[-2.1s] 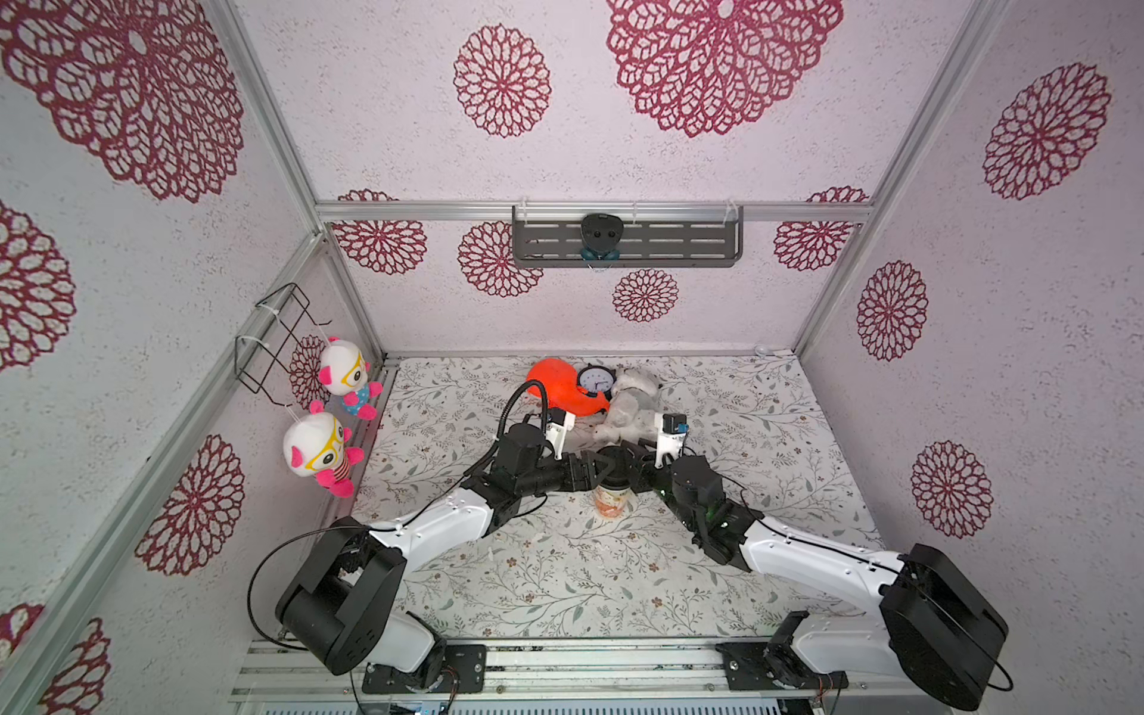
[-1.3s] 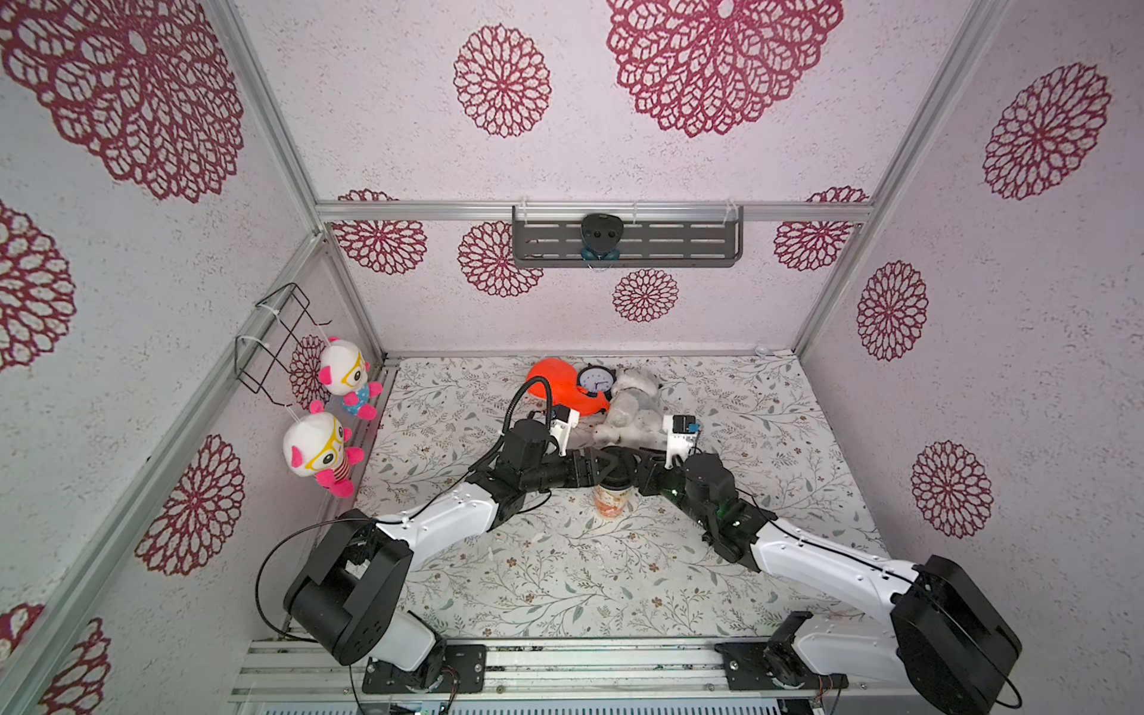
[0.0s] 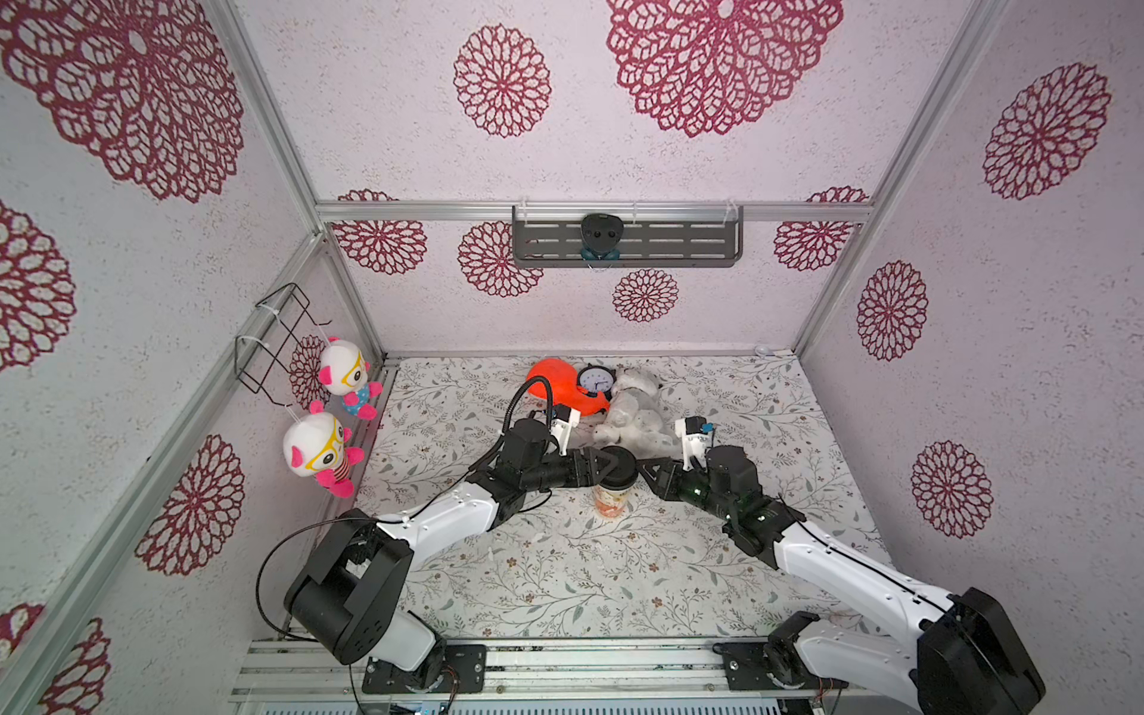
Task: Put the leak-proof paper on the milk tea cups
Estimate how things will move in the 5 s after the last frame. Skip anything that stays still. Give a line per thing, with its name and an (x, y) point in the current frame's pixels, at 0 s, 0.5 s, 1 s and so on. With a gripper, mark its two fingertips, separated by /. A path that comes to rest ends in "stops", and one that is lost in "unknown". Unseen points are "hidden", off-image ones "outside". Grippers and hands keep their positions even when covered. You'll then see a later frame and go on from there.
robot's left gripper: (595, 463)/(616, 462) (595, 463)/(616, 462) (595, 463)/(615, 461) (592, 462)/(613, 460) (592, 461)/(611, 459) (592, 462)/(611, 460) (592, 461)/(611, 459) (564, 451)/(593, 445) (567, 466)/(590, 460) stops
robot's right gripper: (637, 462)/(646, 463) (635, 465)/(641, 466) (634, 471)/(638, 471) (632, 468)/(636, 468) (630, 459)/(638, 459) (633, 448)/(649, 447) (619, 456)/(636, 454) stops

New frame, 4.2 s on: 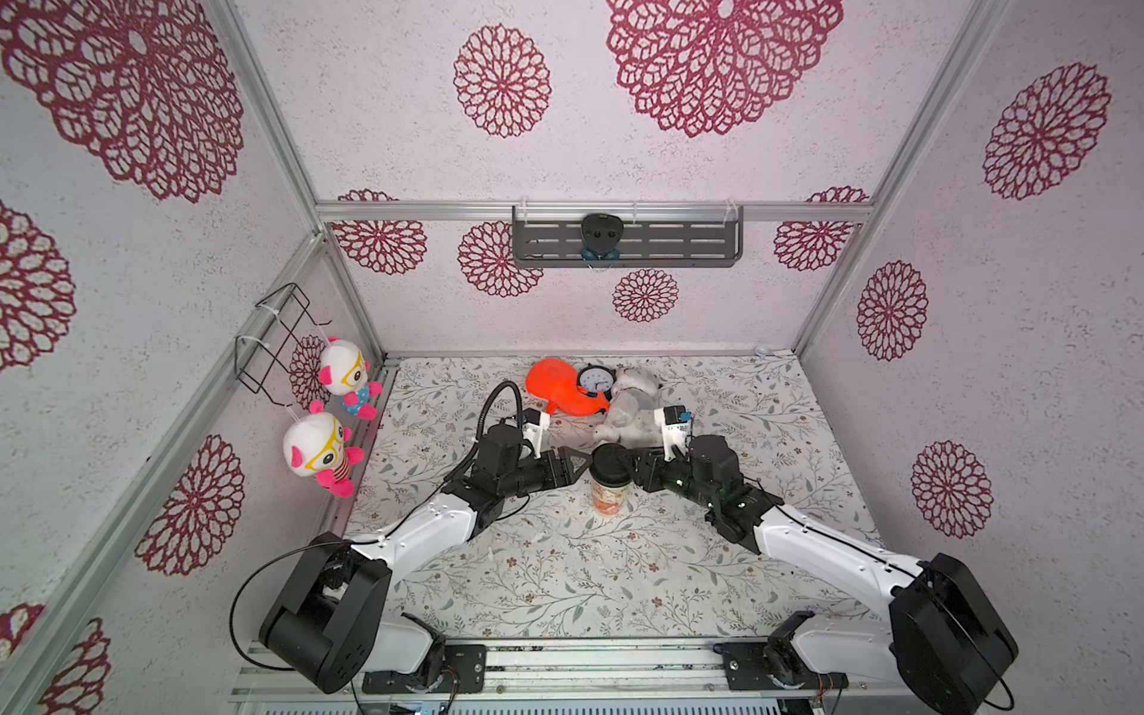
robot's left gripper: (569, 465)/(592, 459) (571, 465)/(591, 459) (575, 464)/(592, 459) (577, 462)/(593, 459) (578, 466)/(593, 463) (580, 466)/(595, 464) (586, 477)/(602, 475) (586, 477)/(601, 476) (595, 510)/(613, 509) (581, 525)/(604, 524) (552, 515)/(583, 517)

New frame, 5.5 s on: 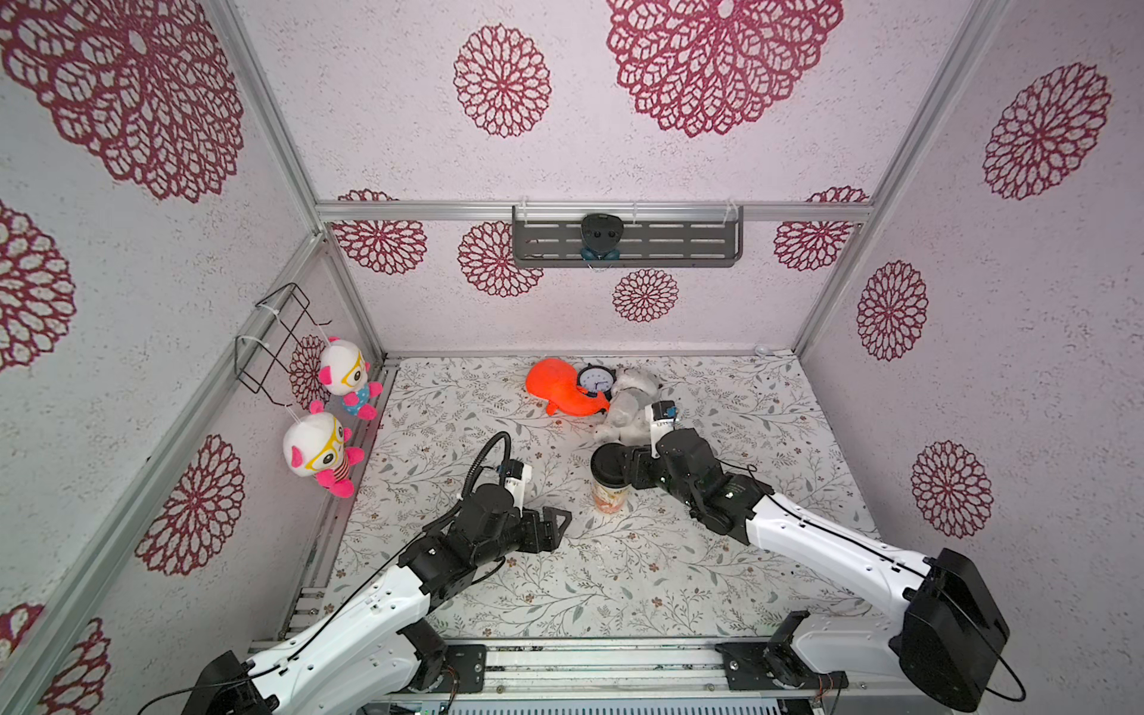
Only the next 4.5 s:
robot's left gripper: (536, 513)/(570, 515) (528, 510)/(564, 510) (515, 508)/(555, 506) (506, 512)/(546, 508) (486, 490)/(528, 482) (448, 460)/(490, 442) (421, 450)/(462, 428) (398, 461)/(444, 447) (399, 451)/(442, 442) (401, 443)/(444, 436)
robot's right gripper: (617, 452)/(642, 449) (620, 451)/(648, 448) (619, 452)/(651, 447) (620, 454)/(655, 448) (624, 452)/(662, 446) (661, 414)/(702, 414) (710, 419)/(751, 428) (739, 452)/(785, 465) stops

